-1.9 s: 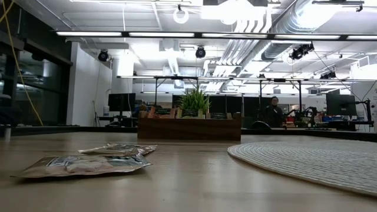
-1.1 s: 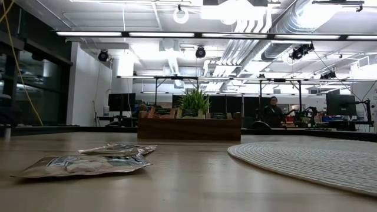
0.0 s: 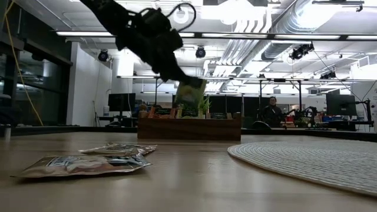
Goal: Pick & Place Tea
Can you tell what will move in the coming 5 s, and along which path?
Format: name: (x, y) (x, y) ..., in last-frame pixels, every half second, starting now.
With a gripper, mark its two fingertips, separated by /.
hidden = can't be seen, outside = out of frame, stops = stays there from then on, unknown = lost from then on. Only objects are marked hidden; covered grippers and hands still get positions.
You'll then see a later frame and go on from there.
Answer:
green tea packet: (190, 95) (188, 106) (189, 109) (191, 121) stops
brown tea packet: (118, 150) (118, 150) (118, 150) (118, 150) (118, 150) (118, 150) (120, 149) (123, 149) (125, 148) stops
robot's left gripper: (189, 79)/(189, 79) (189, 92)/(189, 92) (188, 92)/(188, 92) (189, 93)/(189, 92) (172, 83)/(172, 81) (135, 77)/(134, 74) (98, 90)/(94, 85) (106, 137)/(102, 133) (98, 175)/(95, 175) (93, 180)/(90, 180) (94, 179)/(91, 180)
robot's right gripper: outside outside outside outside outside (202, 1)/(205, 17) (179, 40)/(184, 56) (171, 74)/(178, 86) (170, 75)/(178, 88) (161, 105)/(171, 125) (153, 124)/(169, 145)

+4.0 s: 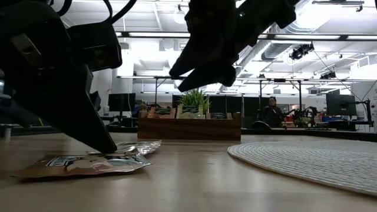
brown tea packet: (125, 148) (126, 148) (126, 148) (126, 148) (128, 146) (130, 143) (133, 135) (138, 123) (177, 99) (217, 88) (221, 105)
brown tea packet: (83, 165) (83, 165) (83, 165) (83, 165) (83, 165) (84, 165) (81, 164) (73, 164) (70, 163) stops
robot's left gripper: (98, 175)/(95, 175) (93, 180)/(90, 180) (94, 179)/(91, 180) (95, 179)/(91, 180) (100, 176)/(97, 177) (111, 171)/(109, 171) (110, 168)/(107, 168) (108, 107)/(103, 103) (96, 70)/(94, 69) (111, 60)/(109, 59) (132, 50)/(129, 47)
robot's right gripper: (170, 75)/(178, 88) (161, 105)/(171, 125) (153, 124)/(169, 145) (147, 127)/(164, 153) (148, 132)/(162, 150) (144, 139)/(154, 153) (145, 142)/(145, 142) (147, 128)/(147, 128) (179, 67)/(179, 67) (218, 75)/(218, 75) (227, 94)/(227, 94)

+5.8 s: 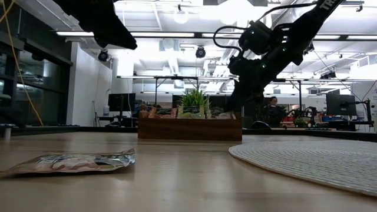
brown tea packet: (70, 163) (70, 163) (70, 163) (70, 163) (70, 163) (70, 163) (70, 163) (70, 163) (87, 160) (100, 157) (105, 156)
robot's left gripper: (136, 47)/(135, 43) (135, 49)/(134, 46) (128, 57)/(127, 54) (129, 74)/(128, 70) (113, 84)/(113, 77) (86, 115)/(84, 106) (59, 120)/(47, 113) (58, 134)/(43, 130) (53, 185)/(40, 188) (57, 190)/(46, 194) (65, 186)/(56, 189)
robot's right gripper: (225, 110)/(225, 110) (225, 109)/(225, 110) (215, 97)/(218, 101) (204, 70)/(205, 75) (202, 50)/(201, 58) (203, 27)/(201, 39) (185, 33)/(188, 54) (180, 34)/(187, 57) (176, 43)/(190, 70) (163, 101)/(185, 129) (127, 124)/(153, 155)

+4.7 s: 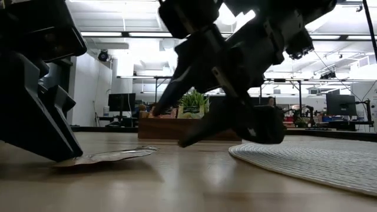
brown tea packet: (103, 157) (106, 153) (114, 135) (158, 92) (216, 67) (224, 90) (225, 108) (223, 115) (222, 119) stops
round woven placemat: (325, 162) (314, 163) (307, 162) stops
robot's left gripper: (64, 187)/(54, 191) (67, 184)/(58, 188) (58, 189)/(45, 192) (60, 103)/(46, 97) (74, 88)/(64, 82) (92, 82)/(89, 75) (96, 80)/(96, 73) (101, 77)/(103, 69) (108, 72)/(110, 64) (113, 30)/(115, 22) (101, 26)/(103, 21)
robot's right gripper: (155, 114)/(178, 142) (105, 129)/(133, 160) (126, 137)/(127, 138) (165, 81)/(165, 81) (235, 51)/(235, 51) (230, 85)/(230, 85) (230, 104)/(230, 104) (227, 113)/(227, 113) (230, 114)/(227, 114) (236, 57)/(233, 62) (274, 29)/(272, 39)

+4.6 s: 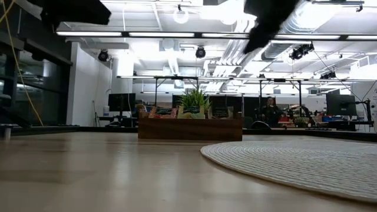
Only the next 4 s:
robot's left gripper: (109, 23)/(111, 16) (108, 36)/(109, 32) (123, 63)/(122, 60) (101, 53)/(98, 48) (104, 69)/(104, 66) (104, 69)/(104, 67) (104, 50)/(105, 49) (104, 46)/(105, 45) (105, 66)/(104, 66)
robot's right gripper: (245, 47)/(242, 53) (275, 25)/(273, 36) (265, 28)/(266, 40) (264, 32)/(268, 44) (266, 46)/(268, 58) (270, 62)/(273, 70) (279, 47)/(279, 57) (288, 49)/(286, 60) (288, 50)/(286, 60)

